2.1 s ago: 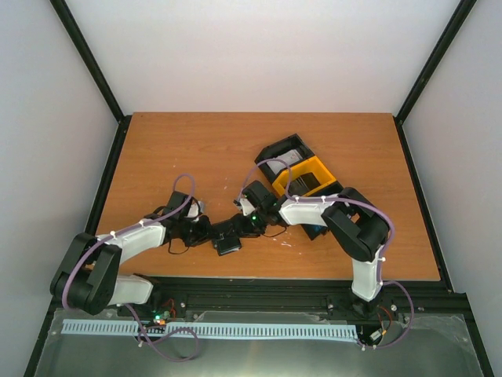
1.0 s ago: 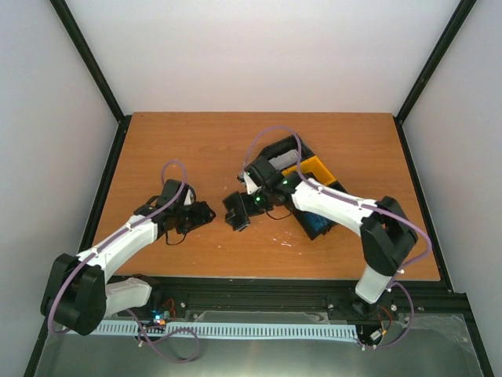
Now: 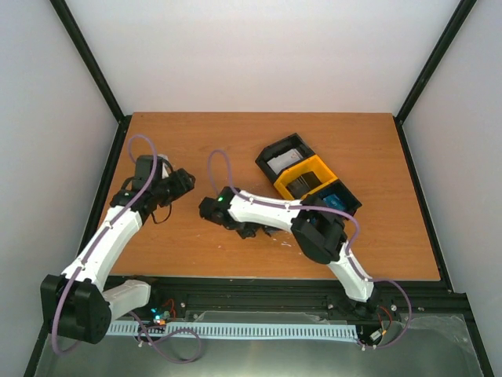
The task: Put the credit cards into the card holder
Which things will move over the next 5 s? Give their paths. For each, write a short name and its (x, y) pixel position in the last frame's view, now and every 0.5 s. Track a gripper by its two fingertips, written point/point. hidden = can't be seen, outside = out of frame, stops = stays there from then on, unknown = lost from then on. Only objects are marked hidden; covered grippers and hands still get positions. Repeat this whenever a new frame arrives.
black card holder: (265, 221) (250, 235) (249, 235) (249, 235) (249, 235) (248, 235) (244, 237) stops
robot's left gripper: (178, 189)/(193, 178) (179, 184)/(195, 175) (197, 215)/(211, 207) (209, 235)/(221, 227) (210, 238)/(223, 229) (223, 241)/(234, 234) (228, 235)/(234, 231) (231, 231)/(237, 228) stops
robot's right gripper: (262, 222)/(264, 219) (230, 239)/(242, 231) (255, 218)/(269, 213) (254, 225)/(261, 220) (259, 223)/(259, 223) (255, 227)/(255, 227) (249, 228)/(250, 228) (247, 229)/(248, 229) (250, 228)/(251, 228) (247, 230)/(248, 229) (241, 231)/(245, 230)

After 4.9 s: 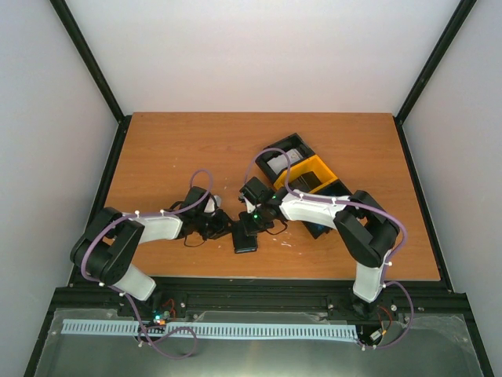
robot's left gripper: (232, 230)/(237, 227) (232, 230)/(237, 227) (232, 230)/(238, 227) (233, 230)/(238, 227) (233, 230)/(238, 227) (233, 230)/(238, 227) (233, 230)/(238, 227) (233, 230)/(238, 227) (233, 230)/(237, 228) (227, 223)/(235, 219) (189, 188)/(213, 183)
robot's right gripper: (242, 231)/(245, 230) (242, 228)/(245, 227) (248, 226)/(250, 226) (248, 232)/(253, 231) (248, 233)/(251, 233) (247, 234)/(249, 234) (247, 233)/(248, 233) (247, 234)/(248, 234) (246, 235)/(247, 235) (248, 226)/(255, 224) (297, 193)/(320, 193)

